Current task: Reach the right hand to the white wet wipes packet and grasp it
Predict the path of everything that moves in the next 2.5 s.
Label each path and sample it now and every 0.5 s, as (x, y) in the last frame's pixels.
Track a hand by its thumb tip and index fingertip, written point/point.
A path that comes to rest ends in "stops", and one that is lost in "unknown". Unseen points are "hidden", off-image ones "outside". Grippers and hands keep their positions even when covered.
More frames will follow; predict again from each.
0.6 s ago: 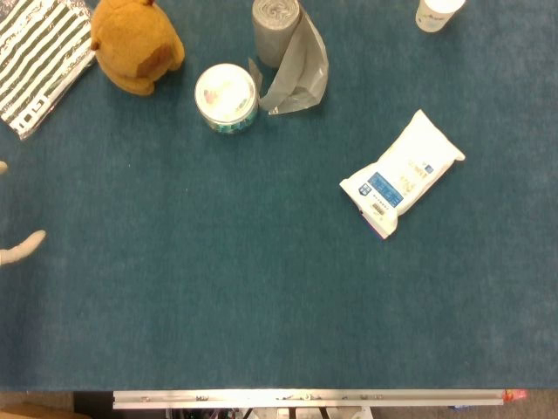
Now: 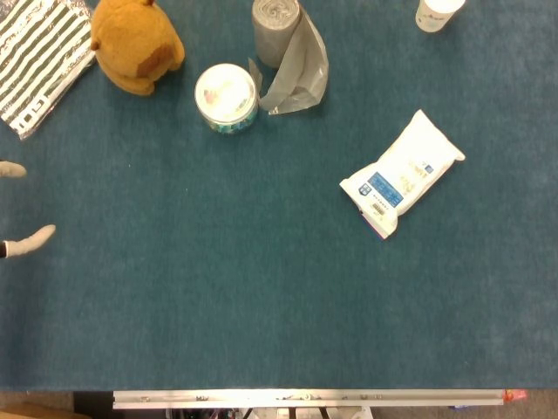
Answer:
left robot hand: (53, 228)/(24, 172) (74, 220)/(48, 206) (47, 182)/(43, 226) (52, 179)/(43, 228) (54, 177)/(49, 229) (58, 177)/(61, 232)
right robot hand: outside (524, 217)/(548, 202) (453, 225)/(508, 215) (409, 225)/(462, 222) (407, 212)/(441, 237) (405, 225)/(425, 258)

